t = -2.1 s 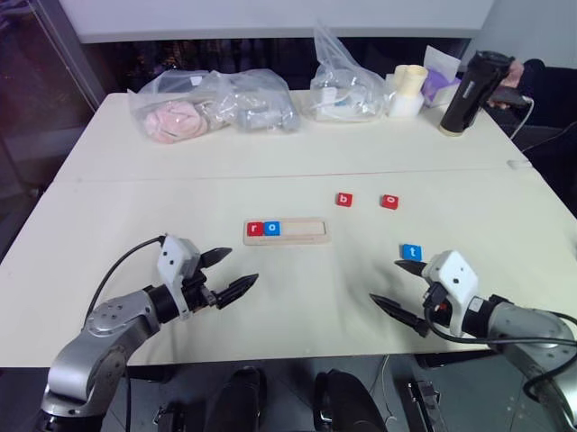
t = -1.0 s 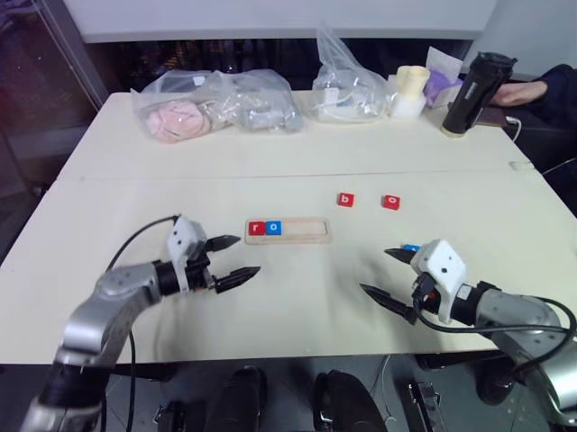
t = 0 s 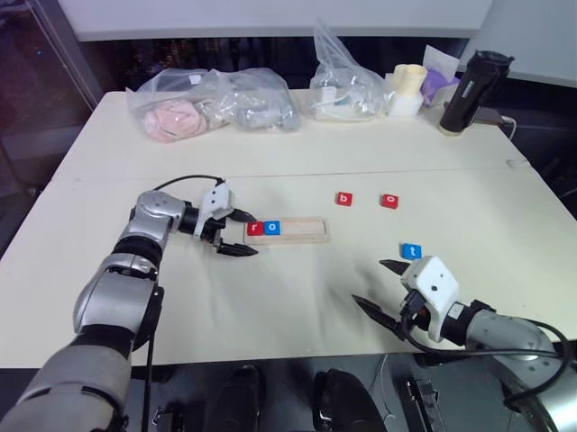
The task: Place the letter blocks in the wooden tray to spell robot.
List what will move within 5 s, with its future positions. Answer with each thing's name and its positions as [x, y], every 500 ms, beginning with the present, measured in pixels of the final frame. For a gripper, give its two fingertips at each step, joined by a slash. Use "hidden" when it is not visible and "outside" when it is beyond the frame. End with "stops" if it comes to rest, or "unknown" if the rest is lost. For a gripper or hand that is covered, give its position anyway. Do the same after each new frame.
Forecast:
wooden tray: [287, 231] [287, 231] [288, 230] [289, 230] [296, 237] [307, 248] [315, 255] [324, 265] [327, 274] stops
red letter r block: [255, 229] [256, 228] [257, 229] [258, 230] [264, 235] [275, 243] [282, 250] [291, 261] [292, 270] stops
blue letter o block: [272, 228] [273, 228] [274, 228] [275, 228] [282, 234] [292, 243] [300, 251] [309, 261] [311, 271] stops
left gripper: [258, 221]/[259, 252] [258, 216]/[262, 247] [260, 217]/[265, 247] [262, 218]/[267, 247] [269, 224]/[272, 252] [281, 232]/[281, 261] [288, 239]/[289, 269] [295, 250]/[299, 281] [297, 259]/[301, 291] [294, 260]/[298, 297] [292, 257]/[297, 292]
right gripper: [379, 261]/[352, 294] [380, 261]/[352, 293] [381, 261]/[353, 294] [381, 261]/[353, 294] [380, 258]/[351, 291] [377, 255]/[349, 288] [376, 256]/[348, 289] [373, 257]/[346, 291] [371, 257]/[344, 290] [370, 255]/[344, 288] [365, 254]/[339, 287]

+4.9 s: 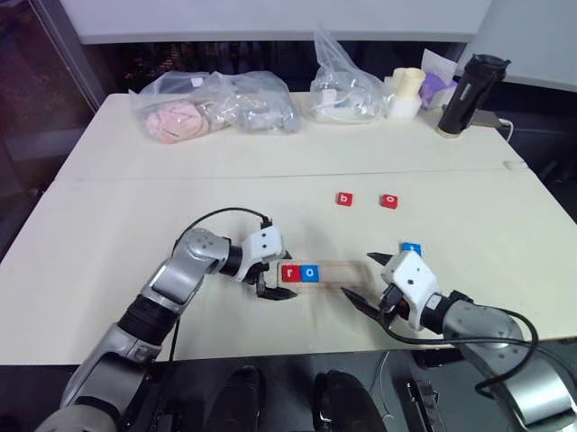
red letter b block: [344, 199] [344, 199] [344, 199] [342, 197] hidden hidden [398, 252] [400, 280] [402, 286] stops
red letter o block: [389, 202] [389, 202] [389, 201] [385, 199] [381, 197] [379, 196] [379, 197] [380, 197] [385, 199] stops
gray power bank with white cable: [481, 119] [482, 116] [481, 115] [476, 111] [471, 110] [468, 109] [469, 109] [470, 109] [476, 111] [481, 112] [481, 112]
left gripper: [293, 259]/[298, 294] [285, 242]/[291, 279] [267, 209]/[278, 245] [249, 190]/[269, 228] [243, 190]/[266, 227] [242, 195]/[266, 231] [250, 215]/[271, 252] [252, 218]/[272, 256] [251, 220]/[271, 257] [246, 224]/[267, 261] [248, 224]/[268, 261]
right gripper: [366, 254]/[340, 287] [365, 244]/[336, 274] [370, 203]/[331, 219] [363, 189]/[325, 196] [353, 191]/[321, 196] [354, 201]/[330, 205] [401, 238]/[378, 243] [413, 274]/[389, 278] [415, 258]/[381, 292] [413, 266]/[416, 311] [404, 276]/[405, 305]

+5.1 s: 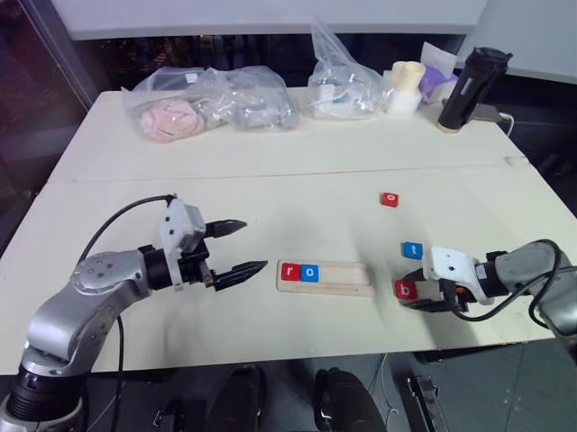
red letter b block: [406, 289] [374, 260] [329, 272] [327, 272] [328, 271] [326, 270] [325, 270] [325, 274] [324, 273] [321, 272] [316, 271]
red letter o block: [389, 199] [389, 199] [389, 199] [389, 199] [389, 199] [389, 199] [389, 199] [389, 199] [387, 199] [383, 197] [377, 195]
blue letter t block: [413, 250] [413, 250] hidden hidden hidden hidden [410, 249] hidden [410, 249] [405, 246] [399, 244]
gray power bank with white cable: [481, 112] [481, 112] [481, 112] [481, 112] [481, 112] [479, 112] [479, 112] [479, 112] [479, 112] [472, 110] [465, 108]
left gripper: [248, 224]/[269, 261] [249, 221]/[270, 259] [250, 223]/[270, 261] [249, 224]/[270, 261] [250, 220]/[271, 259] [250, 220]/[271, 258] [250, 220]/[272, 258] [252, 219]/[275, 257] [256, 223]/[277, 260] [256, 228]/[277, 266] [255, 232]/[275, 271]
right gripper: [402, 278]/[403, 304] [371, 249]/[371, 272] [327, 260]/[326, 283] [325, 260]/[325, 282] [325, 259]/[324, 284] [322, 238]/[325, 278] [334, 216]/[326, 252] [325, 226]/[320, 265] [365, 194]/[343, 219] [406, 187]/[371, 192] [397, 193]/[366, 197]

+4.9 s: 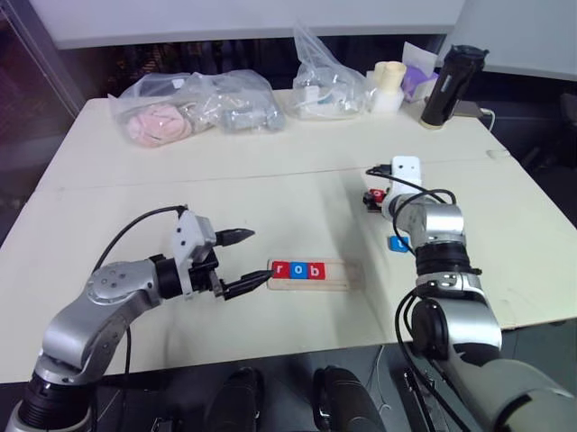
red letter o block: [377, 195] hidden [404, 237] [402, 268] [402, 287] [411, 291] [409, 290] [408, 290] [392, 278] [373, 263] [354, 267]
blue letter t block: [399, 244] [399, 244] [399, 244] [403, 244] [404, 244] [414, 247] [412, 247] [410, 247] hidden hidden hidden
gray power bank with white cable: [464, 108] [466, 109] [466, 106] [468, 107] [469, 106] [481, 111] stops
left gripper: [255, 232]/[275, 272] [255, 229]/[277, 267] [264, 230]/[283, 268] [266, 231]/[284, 269] [266, 231]/[284, 270] [267, 231]/[284, 270] [265, 235]/[283, 274] [267, 232]/[284, 272] [268, 230]/[286, 270] [270, 229]/[288, 269] [266, 237]/[284, 276]
right gripper: [398, 193]/[365, 197] [391, 193]/[368, 195] [417, 234]/[393, 239] [417, 259]/[391, 268] [424, 266]/[390, 282] [423, 272]/[417, 316] [413, 270]/[419, 314] [405, 267]/[416, 311] [388, 261]/[396, 295] [369, 253]/[372, 274] [351, 257]/[354, 279]

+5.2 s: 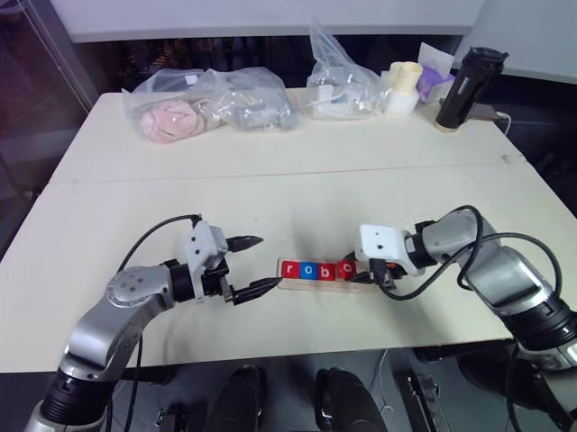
blue letter t block: hidden hidden hidden [410, 247] [409, 246] [407, 245] [407, 257] [408, 275] [408, 281] [411, 282] [414, 283]
left gripper: [264, 239]/[283, 278] [266, 235]/[284, 274] [269, 230]/[289, 269] [275, 232]/[292, 272] [279, 234]/[295, 274] [280, 236]/[297, 276] [279, 237]/[297, 276] [280, 238]/[297, 277] [281, 239]/[298, 278] stops
right gripper: [343, 258]/[346, 281] [342, 261]/[344, 283] [339, 251]/[341, 288] [389, 202]/[362, 225] [418, 220]/[382, 231] [425, 240]/[392, 244] [420, 253]/[395, 255] [420, 271]/[396, 275] [422, 272]/[387, 275] [423, 264]/[395, 280] [423, 259]/[415, 295]

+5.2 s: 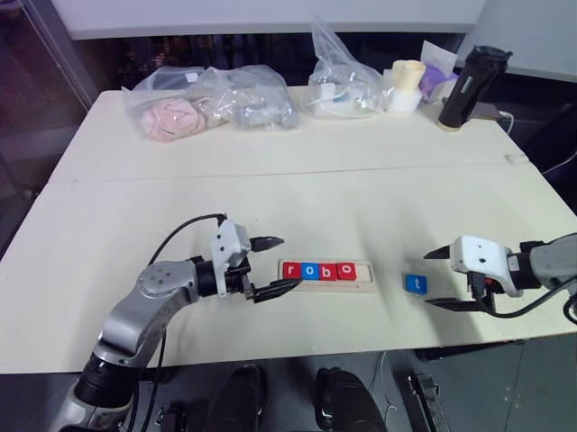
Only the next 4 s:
blue letter t block: [416, 283] [416, 283] [414, 282] [387, 271] [371, 267] [364, 270] stops
left gripper: [285, 240]/[303, 279] [281, 242]/[300, 281] [279, 241]/[298, 280] [281, 238]/[300, 277] [282, 233]/[300, 272] [282, 233]/[302, 271] [281, 234]/[302, 271] [278, 233]/[299, 269] [272, 229]/[294, 266]
right gripper: [423, 257]/[424, 301] [413, 265]/[414, 307] [411, 271]/[410, 296] [384, 261]/[383, 282] [368, 257]/[368, 277] [361, 260]/[361, 281] [359, 257]/[358, 281] [368, 245]/[365, 281] [381, 246]/[376, 290]

